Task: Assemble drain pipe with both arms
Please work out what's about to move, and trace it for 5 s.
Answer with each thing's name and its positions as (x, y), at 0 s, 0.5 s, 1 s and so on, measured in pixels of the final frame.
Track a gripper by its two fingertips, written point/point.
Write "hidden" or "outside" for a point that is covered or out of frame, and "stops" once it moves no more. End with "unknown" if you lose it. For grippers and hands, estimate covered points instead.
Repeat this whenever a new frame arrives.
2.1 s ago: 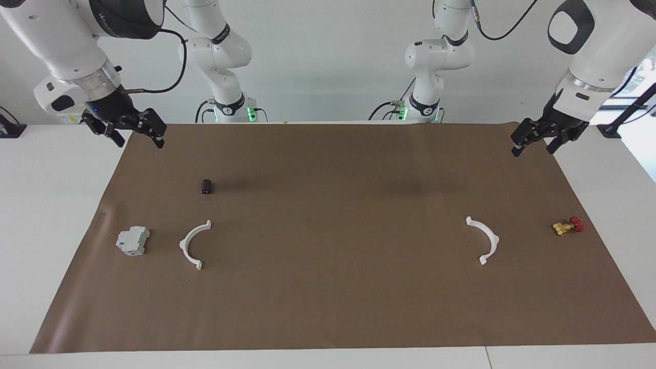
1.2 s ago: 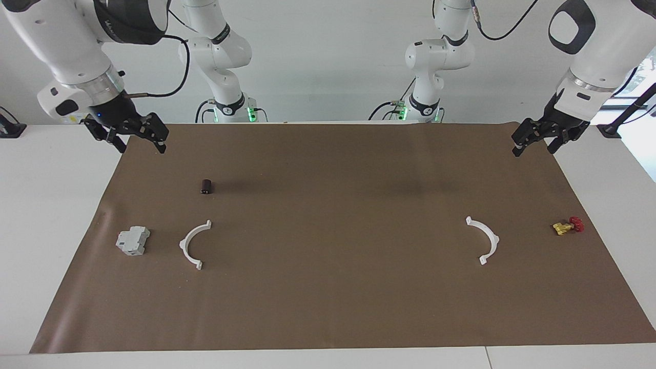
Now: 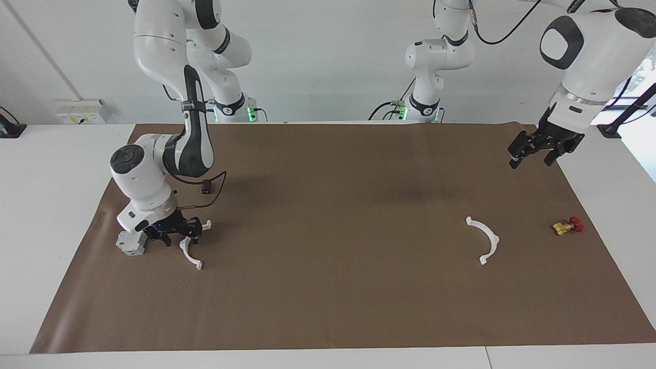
white half-ring pipe clamp: (194, 244) (194, 244) (194, 244) (194, 244) (196, 244) (215, 240) (271, 231) (324, 227) (331, 232) (334, 232) (340, 231)
white half-ring pipe clamp: (485, 239) (485, 239) (485, 239) (485, 239) (485, 239) (486, 241) (491, 238) (496, 233) stops
robot's left gripper: (516, 166)/(548, 163) (501, 215)/(530, 211) (489, 234)/(516, 230) (483, 240)/(509, 236) (489, 241)/(501, 239) (493, 241)/(499, 240) (500, 240)/(506, 239) (505, 232)/(511, 231) stops
robot's right gripper: (169, 244)/(195, 242) (171, 247)/(193, 245) (174, 249)/(192, 246) (177, 249)/(194, 247) (181, 249)/(192, 248) (187, 248)/(193, 247) (261, 237)/(268, 236) (326, 231)/(332, 229) (321, 237)/(327, 236) (323, 237)/(329, 236) (329, 237)/(335, 235)

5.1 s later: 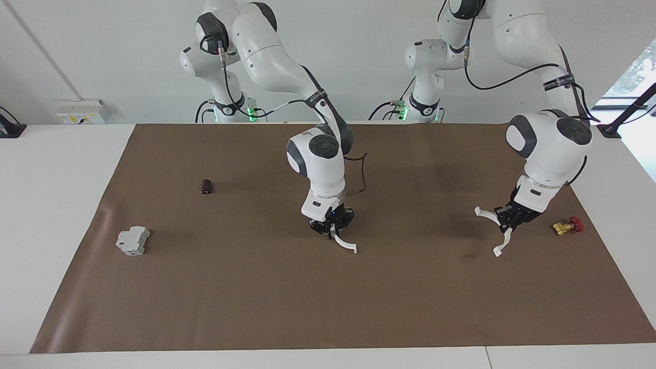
white half-ring pipe clamp: (495, 230) (483, 230) (434, 227) (402, 229) (376, 234) (367, 232) stops
robot's left gripper: (505, 230)/(511, 230) (494, 232)/(500, 231) (443, 228)/(449, 227) (393, 233)/(399, 231) (381, 236)/(388, 234) (373, 232)/(379, 231) stops
robot's right gripper: (330, 238)/(336, 236) (324, 240)/(343, 234) (266, 227)/(300, 224) (154, 179)/(192, 180) (137, 156)/(175, 158) stops

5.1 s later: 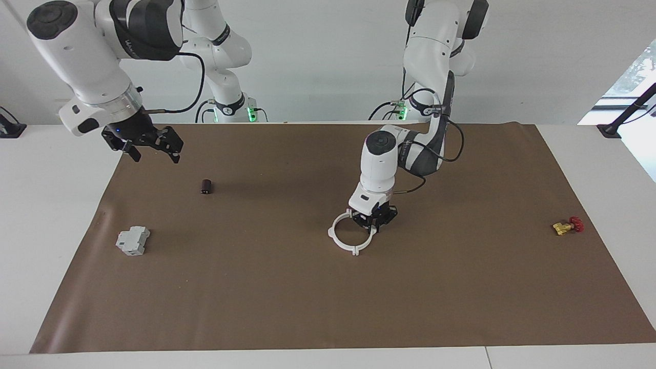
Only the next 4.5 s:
robot's left gripper: (370, 232)/(376, 231) (369, 232)/(376, 231) (360, 232)/(386, 228) (380, 237)/(408, 232) (422, 246)/(449, 239) (473, 232)/(502, 226) (504, 190)/(537, 187) (520, 158)/(553, 155) (518, 143)/(551, 140) (519, 145)/(552, 141)
robot's right gripper: (139, 159)/(176, 160) (139, 159)/(176, 160) (139, 159)/(176, 160) (140, 158)/(176, 160) (140, 157)/(176, 158) (141, 157)/(178, 158) (141, 156)/(178, 158) (141, 149)/(177, 150) (139, 140)/(176, 141) (139, 141)/(176, 141)

